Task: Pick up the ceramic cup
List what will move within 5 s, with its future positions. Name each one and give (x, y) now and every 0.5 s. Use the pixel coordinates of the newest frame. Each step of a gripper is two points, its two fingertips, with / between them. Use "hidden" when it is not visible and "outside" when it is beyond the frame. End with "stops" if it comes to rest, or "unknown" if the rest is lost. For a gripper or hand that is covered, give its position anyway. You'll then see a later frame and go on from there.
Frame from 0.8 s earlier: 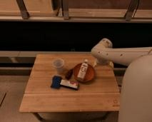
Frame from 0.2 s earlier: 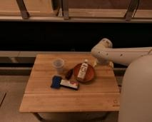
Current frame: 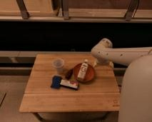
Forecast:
robot's right gripper: (95, 67)/(111, 67) (95, 67)/(111, 67) (95, 67)/(111, 67) (93, 66)/(109, 65) (82, 66)/(98, 63) (77, 63)/(92, 58) (67, 62)/(80, 55) (66, 63)/(79, 56) (63, 63)/(75, 56) (60, 62)/(72, 55) (58, 65)/(69, 59)

